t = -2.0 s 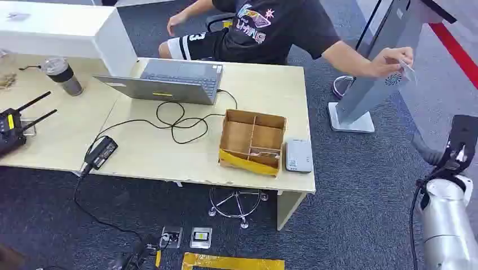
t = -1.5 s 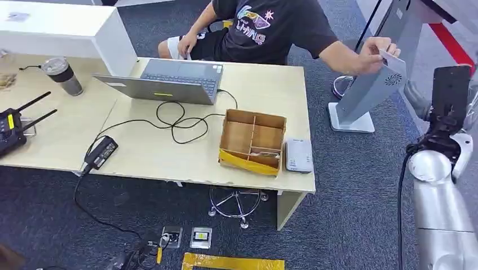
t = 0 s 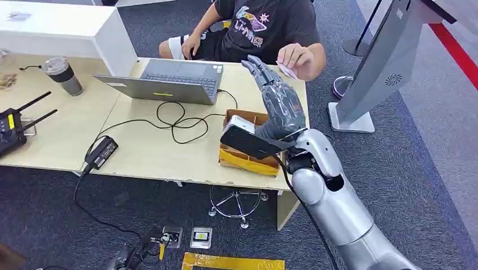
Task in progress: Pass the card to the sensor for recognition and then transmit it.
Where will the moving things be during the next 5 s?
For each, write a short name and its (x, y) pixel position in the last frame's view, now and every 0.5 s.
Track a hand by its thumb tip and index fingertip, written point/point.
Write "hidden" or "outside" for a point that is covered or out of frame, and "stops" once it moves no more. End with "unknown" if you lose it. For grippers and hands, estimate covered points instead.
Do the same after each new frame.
white card: (288, 70) (268, 86) (258, 108) (256, 112) (261, 103) (263, 101) (276, 106) (294, 111) (302, 118) (300, 126) (294, 136)
right robot hand: (239, 123)/(243, 62) (241, 122)/(248, 63) (251, 122)/(254, 67) (256, 118)/(257, 72) (260, 105)/(259, 93) (262, 102)/(259, 98) (276, 108)/(273, 104) (295, 113)/(292, 109) (303, 119)/(301, 116) (299, 128)/(297, 124) (293, 138)/(290, 135)
human hand on the right: (286, 66)/(279, 63) (266, 80)/(258, 77) (255, 100)/(247, 100) (253, 106)/(246, 107) (255, 95)/(249, 99) (249, 46)/(243, 55) (238, 46)/(235, 54) (233, 52)/(232, 58) stops

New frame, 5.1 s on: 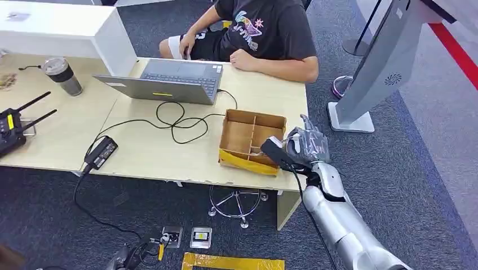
white card: (293, 139) (298, 138) (303, 138) (302, 142) (301, 155) (307, 161) (312, 159) (321, 142) (330, 101) (313, 48) (299, 59)
right robot hand: (291, 140)/(288, 137) (297, 140)/(294, 136) (302, 139)/(300, 136) (302, 144)/(299, 140) (300, 157)/(297, 153) (307, 163)/(304, 159) (311, 161)/(308, 158) (321, 146)/(317, 141) (329, 106)/(326, 99) (314, 54)/(310, 46) (303, 62)/(299, 55)
human hand on the right: (233, 54)/(232, 60) (233, 54)/(232, 60) (233, 54)/(232, 60) (233, 54)/(232, 60) (233, 54)/(232, 60) (233, 54)/(231, 60) (232, 54)/(230, 60) (231, 54)/(229, 60) (238, 48)/(239, 56) (277, 24)/(290, 42) (294, 45)/(289, 68)
human hand on the left: (189, 51)/(184, 57) (189, 51)/(184, 57) (189, 51)/(184, 57) (189, 51)/(184, 57) (189, 51)/(184, 57) (189, 51)/(184, 57) (189, 50)/(183, 57) (189, 49)/(183, 57) (190, 48)/(184, 54) (192, 43)/(184, 49) (192, 41)/(185, 49)

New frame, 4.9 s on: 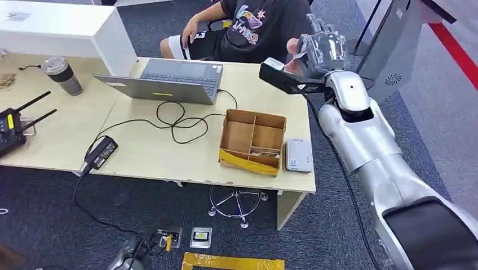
white card: (298, 57) (305, 69) (282, 63) (223, 41) hidden hidden hidden hidden hidden hidden hidden
right robot hand: (302, 60)/(298, 52) (307, 73)/(303, 64) (311, 82)/(314, 35) (314, 72)/(326, 31) (280, 131)/(288, 78) (265, 145)/(271, 95) (254, 157)/(258, 111) (251, 166)/(254, 128) (256, 166)/(260, 129) (257, 164)/(263, 127) (253, 162)/(262, 124)
human hand on the right: (292, 42)/(288, 66) (300, 59)/(295, 77) (282, 57)/(274, 70) (225, 37)/(219, 42) (231, 40)/(226, 45) (229, 43)/(224, 48) stops
human hand on the left: (192, 41)/(184, 48) (193, 43)/(186, 50) (193, 43)/(186, 50) (193, 43)/(186, 50) (191, 45)/(184, 52) (185, 38)/(179, 38) outside outside outside outside outside

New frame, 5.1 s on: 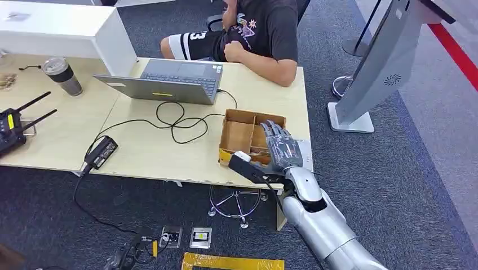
thin paper card: (266, 151) (266, 151) (266, 151) (266, 151) (266, 151) (267, 151) (279, 110) (300, 47) (281, 27) (286, 68) (285, 67)
right robot hand: (252, 161)/(261, 124) (254, 161)/(261, 128) (258, 160)/(260, 136) (260, 157)/(262, 143) (263, 154)/(264, 149) (264, 153)/(265, 149) (275, 111)/(274, 107) (296, 50)/(294, 44) (281, 30)/(280, 23) (288, 74)/(284, 60) (308, 86)/(306, 55)
human hand on the right: (229, 44)/(225, 49) (229, 44)/(225, 49) (229, 44)/(225, 49) (229, 44)/(225, 49) (229, 44)/(225, 49) (229, 44)/(225, 49) (220, 44)/(216, 47) (231, 26)/(228, 35) (278, 28)/(273, 50) (288, 60)/(285, 71) (283, 60)/(277, 69)
human hand on the left: outside outside outside outside (214, 4)/(209, 6) (186, 51)/(181, 51) (221, 37)/(213, 51) (222, 40)/(217, 46) stops

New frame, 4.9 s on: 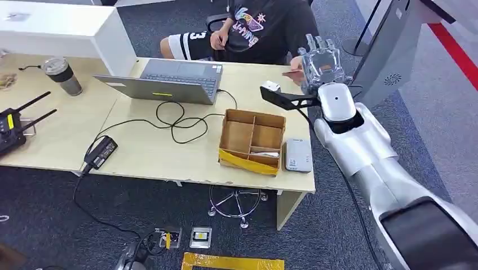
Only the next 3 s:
thin paper card: (294, 72) (247, 48) hidden hidden hidden hidden hidden
right robot hand: (304, 82)/(301, 50) (325, 103)/(326, 74) (351, 148)/(371, 118) (373, 234)/(396, 218) outside outside outside
human hand on the right: (292, 63)/(285, 74) (247, 46)/(243, 51) (231, 42)/(228, 48) (232, 42)/(230, 47) (232, 43)/(229, 48) (233, 42)/(231, 48) (233, 51)/(230, 57)
human hand on the left: (224, 43)/(220, 48) (225, 35)/(220, 43) (198, 55)/(183, 49) (194, 66)/(178, 56) (193, 66)/(176, 57) (184, 19)/(176, 19) (201, 25)/(196, 30)

